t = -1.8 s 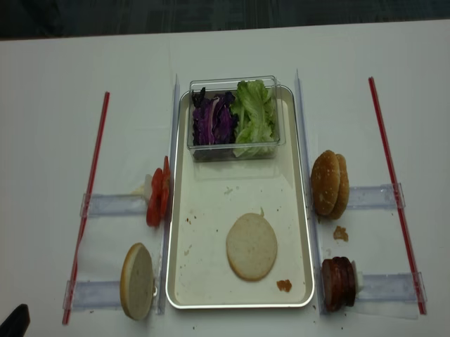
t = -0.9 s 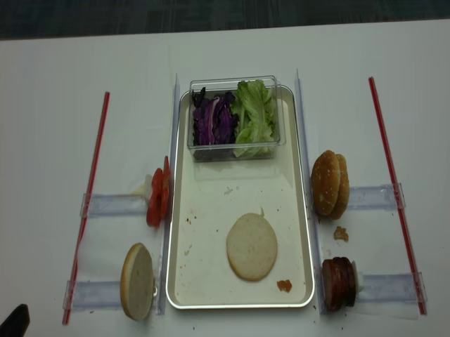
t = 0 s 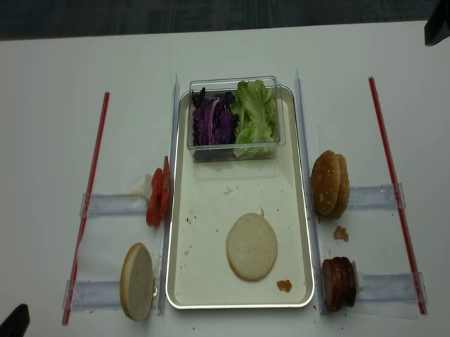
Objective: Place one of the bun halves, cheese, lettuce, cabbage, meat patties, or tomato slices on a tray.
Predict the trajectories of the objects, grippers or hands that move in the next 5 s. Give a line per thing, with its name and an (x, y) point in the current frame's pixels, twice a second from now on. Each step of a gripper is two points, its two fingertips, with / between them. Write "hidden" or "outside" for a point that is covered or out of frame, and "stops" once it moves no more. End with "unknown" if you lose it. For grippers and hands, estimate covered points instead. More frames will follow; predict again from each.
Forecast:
right gripper: (426, 46)/(449, 42) (413, 31)/(447, 30) (404, 20)/(439, 21) (362, 24)/(395, 21) (298, 36)/(329, 30) (279, 66)/(308, 60) (260, 96)/(287, 90) (247, 116)/(273, 110) (244, 123)/(269, 118) (248, 126)/(267, 121) (254, 126)/(260, 124)

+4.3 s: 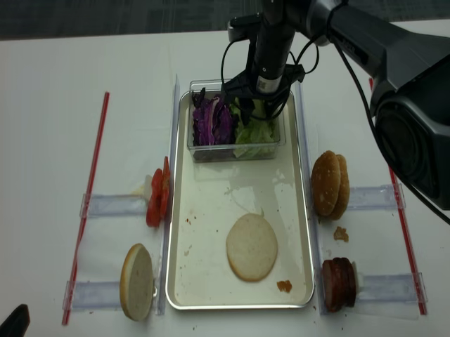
green lettuce leaf: (255, 114) (254, 115) (252, 110) (249, 95) (250, 76) (255, 89) (256, 134) (249, 202) (247, 223) (249, 234) (252, 238)
right gripper: (245, 126)/(269, 120) (252, 126)/(263, 123) (253, 118)/(257, 116) (249, 97)/(253, 95) (250, 78)/(254, 76) (258, 97)/(263, 95) (262, 151)/(267, 148) (255, 223)/(260, 220) (253, 240)/(258, 237) (256, 252)/(261, 248) (256, 257)/(267, 250)

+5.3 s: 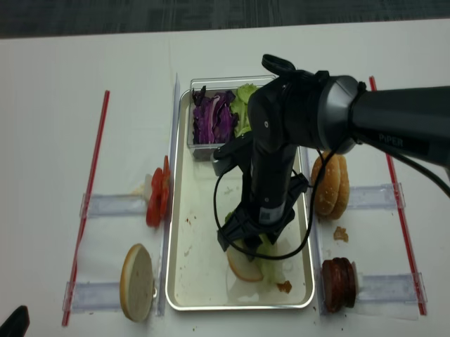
right gripper: (250, 261)/(274, 245) (244, 244)/(274, 222) (232, 219)/(267, 193) (238, 183)/(274, 161) (282, 135)/(320, 124) (323, 111)/(362, 106) (346, 99)/(385, 97) (361, 118)/(395, 115) (395, 160)/(416, 156) (428, 201)/(437, 198) (448, 226)/(449, 223)

